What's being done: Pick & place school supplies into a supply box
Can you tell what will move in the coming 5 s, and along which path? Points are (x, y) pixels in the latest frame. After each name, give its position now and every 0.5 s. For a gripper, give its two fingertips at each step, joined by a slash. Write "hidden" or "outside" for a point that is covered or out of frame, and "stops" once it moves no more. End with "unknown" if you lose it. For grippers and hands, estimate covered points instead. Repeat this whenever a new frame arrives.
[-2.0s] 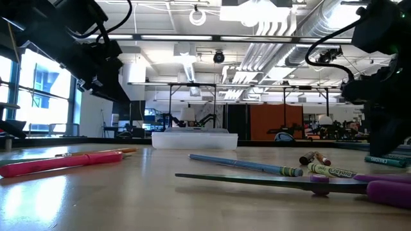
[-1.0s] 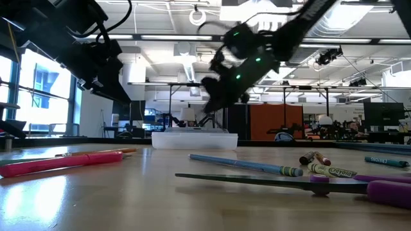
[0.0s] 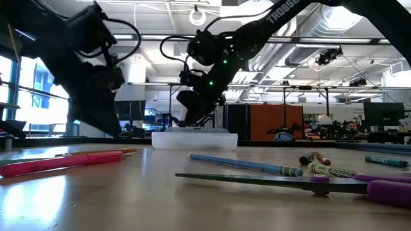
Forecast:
orange pencil: (96, 152) (87, 151) (78, 151) (80, 148) (65, 149) stops
robot's left gripper: (117, 134)/(121, 131) (124, 142)/(128, 139) (126, 150)/(131, 149) (120, 157)/(122, 157) (143, 137)/(143, 138) (86, 132)/(85, 134) (72, 105)/(72, 105) (88, 133)/(89, 130) (96, 138)/(96, 134) (96, 143)/(97, 141) (104, 134)/(106, 132)

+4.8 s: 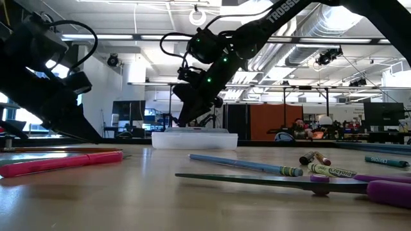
robot's left gripper: (97, 142)/(98, 140) (104, 137)/(105, 137) (109, 143)/(110, 143) (108, 146)/(109, 148) (110, 142)/(100, 137) (89, 164)/(79, 166) (97, 163)/(93, 163) (103, 165)/(101, 166) (127, 144)/(127, 143) (138, 121)/(139, 119) (124, 57)/(129, 54)
robot's right gripper: (179, 122)/(182, 122) (179, 122)/(182, 122) (179, 122)/(183, 122) (179, 122)/(182, 122) (176, 122)/(179, 122) (176, 122)/(179, 122) (177, 123)/(180, 123) (179, 126)/(182, 126) (177, 125)/(180, 125) (153, 115)/(154, 116) (109, 116)/(112, 116)

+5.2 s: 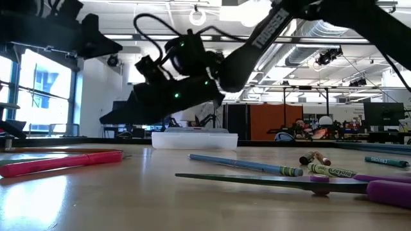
orange pencil: (61, 150) (61, 150) (59, 150) (108, 114) (147, 121) (179, 127) (182, 130) stops
orange pencil: (322, 158) (322, 158) (322, 158) (322, 158) (322, 158) (322, 158) (322, 158) (322, 158) (322, 158) (322, 158) (360, 160)
translucent plastic supply box: (195, 139) (195, 139) (195, 139) (195, 139) (187, 139) (182, 139) stops
robot's left gripper: (119, 52)/(124, 49) (118, 62)/(122, 60) (118, 62)/(122, 60) (117, 63)/(122, 61) (117, 63)/(122, 60) (117, 65)/(122, 63) (115, 75)/(119, 73) (113, 81)/(118, 79) stops
robot's right gripper: (100, 119)/(106, 118) (95, 154)/(102, 152) (102, 180)/(104, 179) (121, 111)/(121, 111) (211, 111)/(211, 111) (202, 125)/(203, 124) (189, 113)/(190, 111) (267, 85)/(255, 86) (312, 136)/(295, 134) (315, 155)/(300, 152) (315, 171)/(300, 168)

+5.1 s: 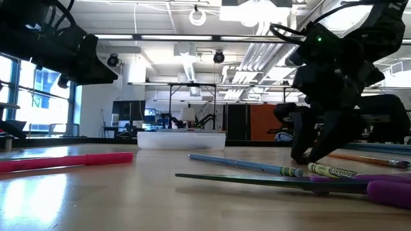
dark marker: (306, 158) (302, 155) (280, 156) (254, 155) (220, 143) (187, 130) (187, 130) (191, 131) (194, 131) hidden hidden
blue pencil: (245, 165) (245, 165) (245, 165) (245, 165) (243, 165) (240, 165) (239, 165) stops
robot's left gripper: (113, 81)/(118, 77) (113, 82)/(118, 77) (113, 82)/(118, 77) (112, 84)/(117, 80) (110, 90)/(115, 87) (110, 97)/(115, 94) (109, 101)/(115, 98) stops
robot's right gripper: (315, 170)/(300, 167) (302, 157)/(299, 156) (272, 171)/(266, 169) (237, 156)/(235, 155) (172, 99)/(172, 99) (176, 128)/(176, 127) (179, 136)/(181, 133) (189, 142)/(192, 139) (183, 137)/(184, 137) (181, 135)/(182, 135) (177, 93)/(178, 93)

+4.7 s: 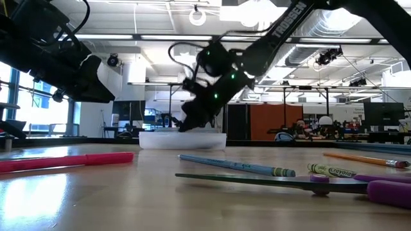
orange pencil: (366, 160) (366, 160) (366, 160) (357, 158) (345, 158) (337, 158) (321, 152) (305, 146) (268, 129) (189, 116) (190, 125)
robot's right gripper: (178, 129)/(181, 128) (236, 67)/(227, 68) (364, 113)/(343, 115) outside/(393, 163) (388, 170)/(364, 164) (351, 145)/(332, 139) (349, 167)/(331, 162) (337, 186)/(331, 185) (225, 112)/(225, 112) (150, 103)/(150, 103) (151, 116)/(151, 115)

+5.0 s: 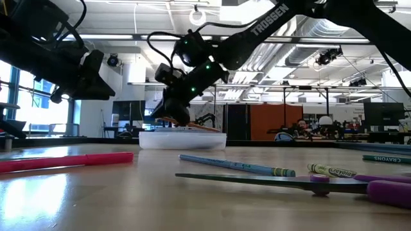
orange pencil: (190, 125) hidden hidden hidden (183, 148) stops
teal crayon: (390, 159) (390, 159) (390, 159) (390, 159) (390, 159) (390, 159) (390, 159) (379, 154) (324, 128) (270, 102) (226, 81)
robot's left gripper: (109, 98)/(115, 94) (109, 98)/(115, 93) (109, 98)/(115, 94) (109, 98)/(116, 93) (110, 98)/(116, 93) (110, 96)/(116, 91) (107, 91)/(115, 86) (107, 90)/(114, 86) (107, 91)/(115, 86) (110, 86)/(117, 81) (112, 78)/(119, 71)
robot's right gripper: (151, 116)/(151, 115) (148, 116)/(149, 113) (158, 112)/(156, 109) (253, 76)/(249, 74) (338, 45)/(337, 47) (380, 124)/(377, 125) (379, 139)/(377, 140) (379, 155)/(378, 154) (377, 165)/(378, 164) (295, 132)/(295, 132) (213, 88)/(213, 88)

